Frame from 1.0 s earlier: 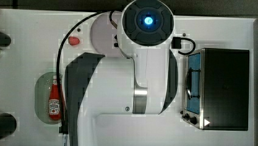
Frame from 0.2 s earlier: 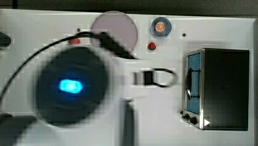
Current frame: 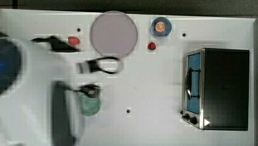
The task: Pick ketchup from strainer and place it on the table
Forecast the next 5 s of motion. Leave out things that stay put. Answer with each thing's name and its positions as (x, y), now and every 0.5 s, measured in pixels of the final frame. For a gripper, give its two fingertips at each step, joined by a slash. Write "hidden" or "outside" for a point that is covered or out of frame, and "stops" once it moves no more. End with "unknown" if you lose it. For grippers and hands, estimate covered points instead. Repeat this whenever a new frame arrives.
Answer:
red ketchup bottle: hidden (56, 99) (56, 99) (56, 99) (56, 99) (55, 99) (47, 98) (32, 96) (45, 86) (89, 72) (123, 61)
gripper: (90, 88)/(66, 74) (41, 104)/(16, 101) (35, 101)/(12, 101) (55, 108)/(36, 107) (58, 106)/(40, 106) (60, 102)/(46, 101) (56, 103)/(43, 102) (35, 103)/(20, 99) (36, 95)/(19, 90) (84, 64)/(69, 56) (146, 63)/(135, 52)

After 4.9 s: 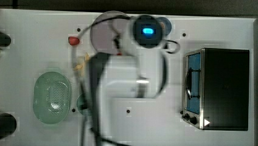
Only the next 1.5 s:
gripper: (135, 60)/(124, 50) (152, 79)/(143, 68) (141, 90)/(132, 81) (137, 94)/(125, 82)

